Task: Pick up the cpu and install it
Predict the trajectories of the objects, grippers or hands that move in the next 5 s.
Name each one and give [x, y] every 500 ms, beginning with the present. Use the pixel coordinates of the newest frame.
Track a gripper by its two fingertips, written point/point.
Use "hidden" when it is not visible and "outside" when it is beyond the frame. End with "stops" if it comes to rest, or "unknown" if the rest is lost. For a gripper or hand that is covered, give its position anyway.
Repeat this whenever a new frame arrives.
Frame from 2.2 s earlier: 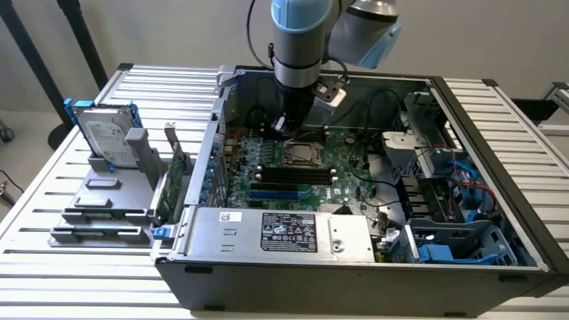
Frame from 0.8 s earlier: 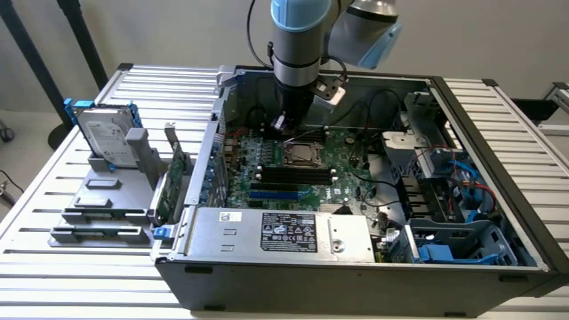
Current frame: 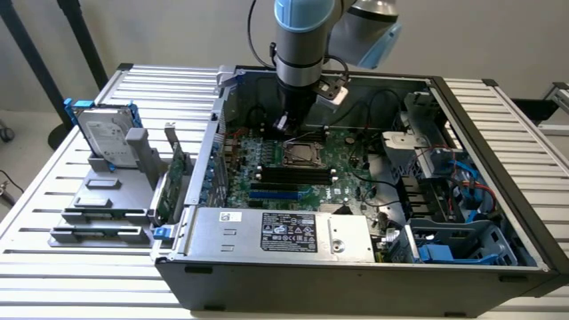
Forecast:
gripper: [294, 137]/[294, 137] [295, 137]/[295, 137] [297, 138]/[297, 138] [298, 139]/[298, 139] [299, 140]/[299, 139] [300, 141]/[300, 141] [301, 142]/[301, 142] [303, 142]/[303, 142] [305, 143]/[305, 143] stops

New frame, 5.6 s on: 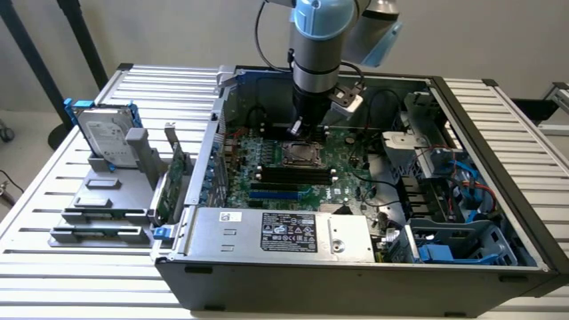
gripper: [308, 143]/[308, 142] [308, 143]/[308, 142] [305, 143]/[305, 142] [303, 144]/[303, 144] [300, 145]/[301, 144] [295, 144]/[295, 144] [293, 142]/[293, 141] stops

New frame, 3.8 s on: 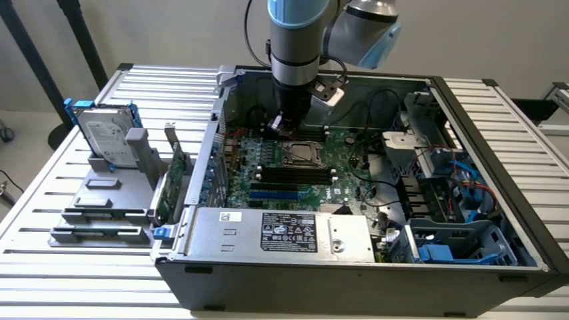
gripper: [292, 138]/[292, 138] [292, 138]/[292, 138] [292, 138]/[292, 138] [292, 138]/[292, 138] [292, 141]/[292, 141] [292, 139]/[293, 138] [293, 139]/[293, 138] [293, 143]/[293, 143] [293, 149]/[293, 148] [292, 151]/[292, 151] [289, 154]/[289, 154]

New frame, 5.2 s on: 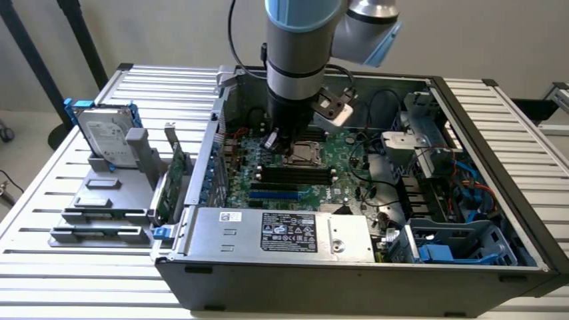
gripper: [288, 155]/[288, 154] [286, 155]/[286, 155] [284, 156]/[284, 156] [282, 158]/[282, 157] [280, 159]/[280, 159] stops

